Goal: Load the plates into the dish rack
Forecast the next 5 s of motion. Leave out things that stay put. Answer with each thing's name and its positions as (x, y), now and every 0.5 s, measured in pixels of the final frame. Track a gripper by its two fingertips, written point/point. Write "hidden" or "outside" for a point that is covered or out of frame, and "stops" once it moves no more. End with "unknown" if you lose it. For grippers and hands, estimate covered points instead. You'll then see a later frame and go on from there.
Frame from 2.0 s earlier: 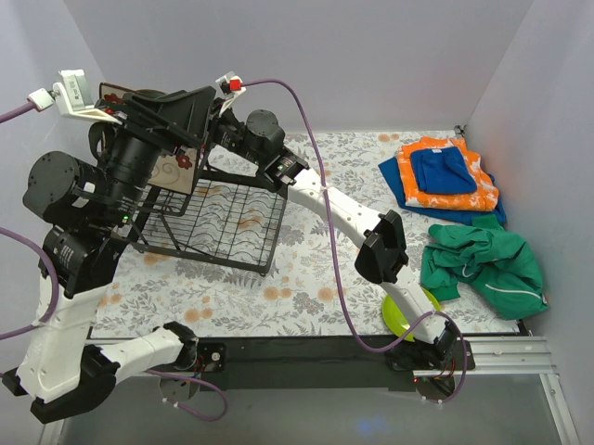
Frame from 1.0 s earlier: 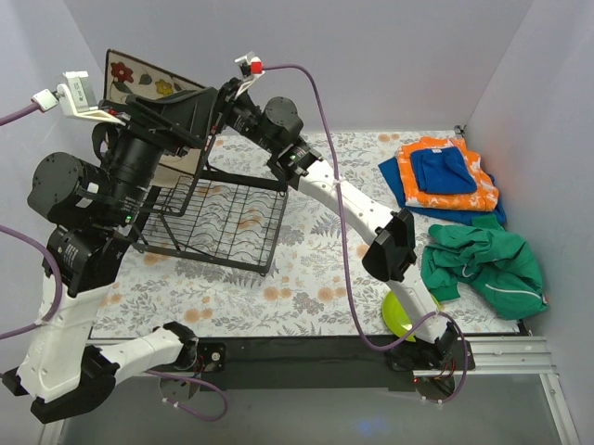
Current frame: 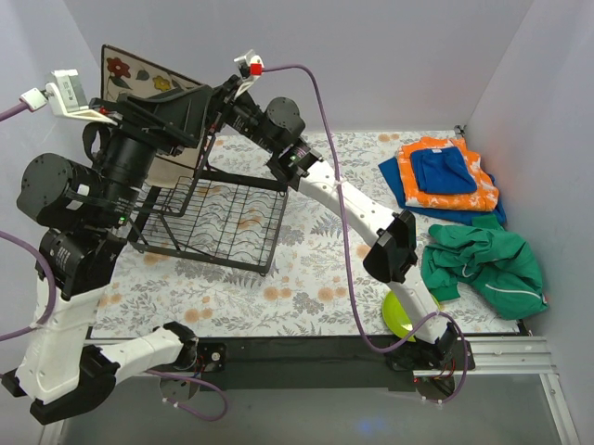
square floral plate: (153, 109) (146, 121) (142, 133) (143, 142) (145, 147) (145, 150) stops
robot's left gripper: (182, 88)/(208, 84) (177, 88)/(202, 83) (179, 88)/(204, 83) (181, 88)/(207, 84) (180, 91)/(205, 86) (176, 94)/(202, 88) (173, 94)/(200, 89) (179, 95)/(208, 91) (242, 117)/(271, 119) (308, 205)/(329, 202) (319, 239)/(340, 238)
robot's right gripper: (180, 96)/(182, 95) (166, 110)/(168, 108) (163, 118)/(165, 116) (161, 129)/(162, 127) (161, 137)/(162, 135) (159, 144)/(160, 142) (156, 120)/(166, 105) (177, 131)/(190, 108) (306, 163)/(313, 136) (384, 235)/(389, 219) (409, 288)/(407, 273)

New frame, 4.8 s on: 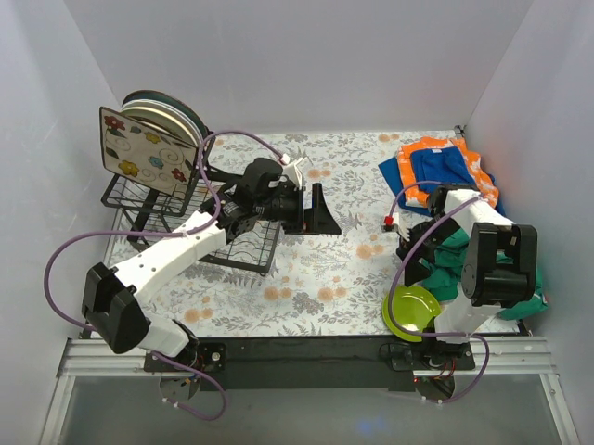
lime green round plate: (411, 312) (406, 317) (401, 321) (392, 304) (372, 269) (357, 254) (345, 248) (333, 240) (296, 228) (251, 215) (205, 198)
robot's left gripper: (319, 232)/(340, 231) (316, 240)/(338, 239) (313, 241)/(334, 241) (309, 230)/(331, 232) (308, 239)/(331, 240) (322, 243)/(341, 246) (326, 244)/(328, 245) (311, 229)/(313, 231) (301, 238)/(302, 240) (255, 164)/(282, 176) (215, 99)/(243, 110)
robot's right gripper: (405, 285)/(404, 269) (407, 283)/(405, 270) (407, 302)/(405, 297) (399, 282)/(399, 282) (381, 241)/(381, 241) (368, 230)/(368, 230) (358, 237)/(357, 220) (343, 245)/(340, 224) (331, 239)/(331, 238) (311, 218)/(311, 217) (213, 191)/(213, 190)

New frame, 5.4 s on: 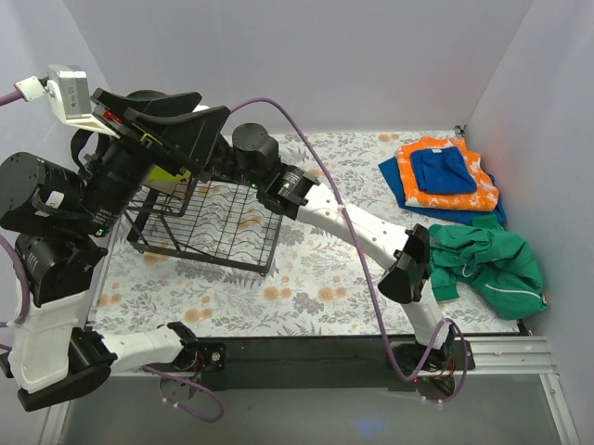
lime green round plate: (165, 158) (156, 165) (151, 171) (151, 176) (154, 181) (155, 182) (156, 182) (156, 182) (155, 179) (154, 171) (152, 164)
robot's left gripper: (200, 93)/(227, 104) (184, 97)/(210, 109) (184, 100)/(211, 112) (189, 103)/(215, 114) (187, 103)/(213, 114) (190, 103)/(216, 113) (191, 101)/(217, 111) (193, 105)/(219, 116) stops
robot's right gripper: (171, 155)/(171, 154) (158, 166)/(159, 165) (158, 174)/(158, 173) (157, 174)/(157, 174) (156, 179)/(158, 176) (153, 181)/(161, 170) (149, 165)/(162, 149) (152, 176)/(163, 161) (158, 185)/(162, 179) (156, 170)/(157, 170) (154, 152)/(155, 151)

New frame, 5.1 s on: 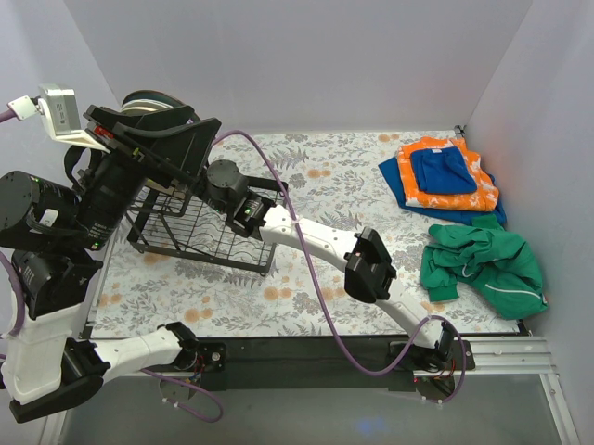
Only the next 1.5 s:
lime green round plate: (152, 161) (152, 170) (153, 178) (153, 179)
robot's right gripper: (155, 153)/(156, 153) (161, 165)/(162, 164) (159, 172)/(166, 163) (165, 178)/(180, 159)

